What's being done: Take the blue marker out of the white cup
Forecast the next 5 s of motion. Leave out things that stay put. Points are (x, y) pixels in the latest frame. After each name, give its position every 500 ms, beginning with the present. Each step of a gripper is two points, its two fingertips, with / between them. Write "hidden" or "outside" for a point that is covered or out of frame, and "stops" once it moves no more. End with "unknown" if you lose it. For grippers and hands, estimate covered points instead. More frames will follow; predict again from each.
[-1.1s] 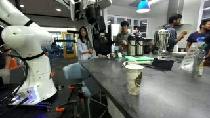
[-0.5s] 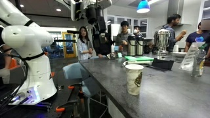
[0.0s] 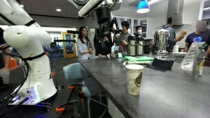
gripper: (117, 43)/(104, 47) (133, 50)/(116, 53) (135, 55)/(120, 57) (135, 61)/(124, 63) (140, 64)/(130, 65) (142, 66)/(133, 68) (142, 66)/(134, 68) (142, 66)/(134, 68) (140, 67)/(133, 68) (138, 70)/(131, 71) (138, 71)/(131, 72)

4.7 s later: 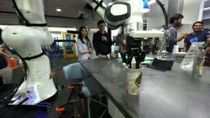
blue marker: hidden hidden hidden hidden (135, 69) (138, 59) (141, 48) (136, 50) (125, 58) (118, 69) (119, 78)
gripper: (138, 70)/(131, 71) (138, 73)/(132, 74) (136, 73)/(133, 74) (137, 72)/(134, 72) (137, 64)/(134, 64) (138, 56)/(136, 56) (143, 43)/(141, 44) (137, 45)/(134, 46) (125, 59)/(122, 59) (119, 65)/(116, 65) (125, 63)/(118, 64)

